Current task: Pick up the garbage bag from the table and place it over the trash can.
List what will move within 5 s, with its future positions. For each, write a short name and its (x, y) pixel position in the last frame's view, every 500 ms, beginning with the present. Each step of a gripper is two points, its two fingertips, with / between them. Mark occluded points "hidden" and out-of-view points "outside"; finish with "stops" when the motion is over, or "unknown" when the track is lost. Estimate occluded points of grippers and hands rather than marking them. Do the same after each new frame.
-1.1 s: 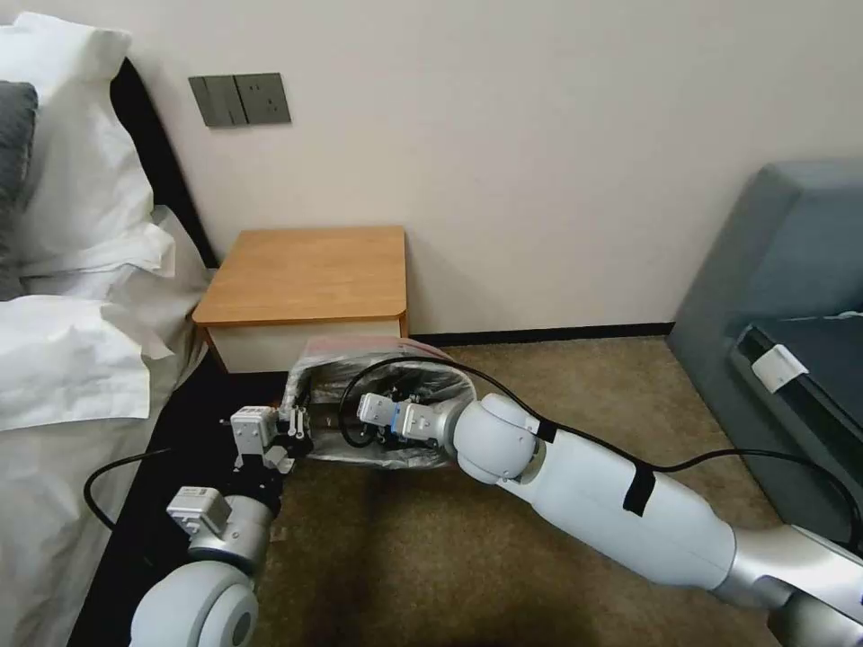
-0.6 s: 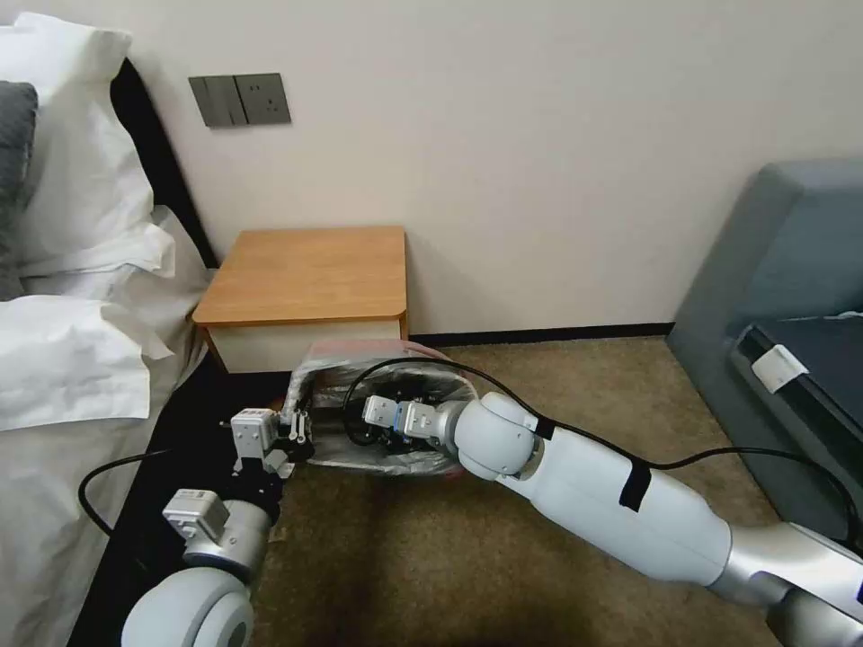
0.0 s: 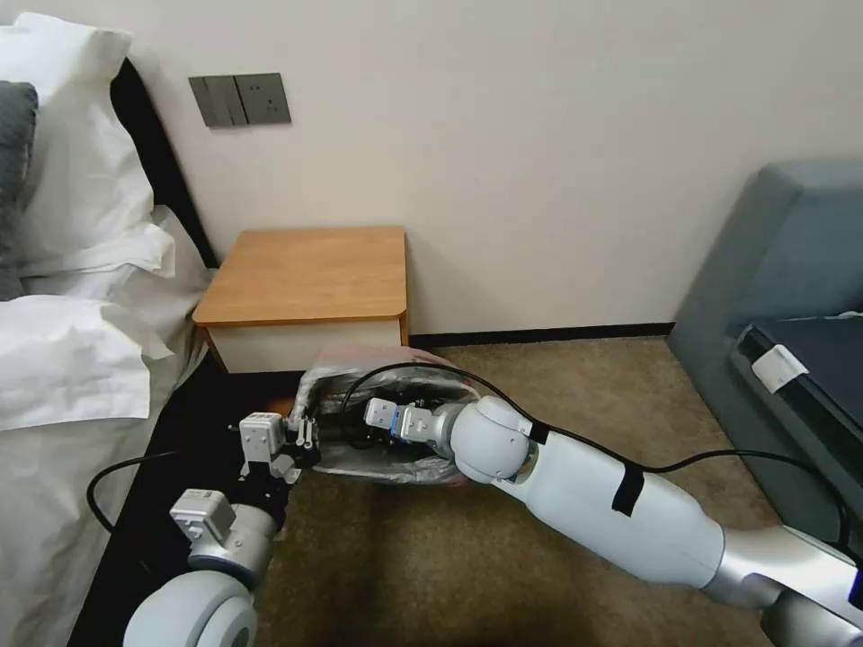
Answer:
green trash can: (386, 418) (379, 421) (367, 424) (373, 441) (389, 472) (404, 498) (413, 518) (399, 520) (393, 521) stops
translucent garbage bag: (386, 415) (379, 419) (367, 421) (373, 438) (389, 470) (404, 493) (413, 509) (399, 507) (393, 507) stops
robot's left gripper: (315, 389)/(318, 389) (304, 395)/(307, 395) (293, 409)/(296, 408) (300, 432)/(303, 431) (317, 466)/(320, 465) (334, 493)/(337, 492) (340, 503)/(344, 502) (319, 507)/(354, 495) (292, 507)/(349, 486) (248, 457)/(312, 444) (244, 442)/(311, 439)
robot's right gripper: (371, 413)/(371, 414) (361, 420)/(361, 421) (359, 388)/(358, 388) (532, 348)/(505, 361) (576, 339)/(514, 358) (575, 345)/(512, 365) (584, 343)/(520, 362) (581, 337)/(518, 357) (581, 341)/(517, 359) (599, 354)/(534, 369) (633, 400)/(564, 407)

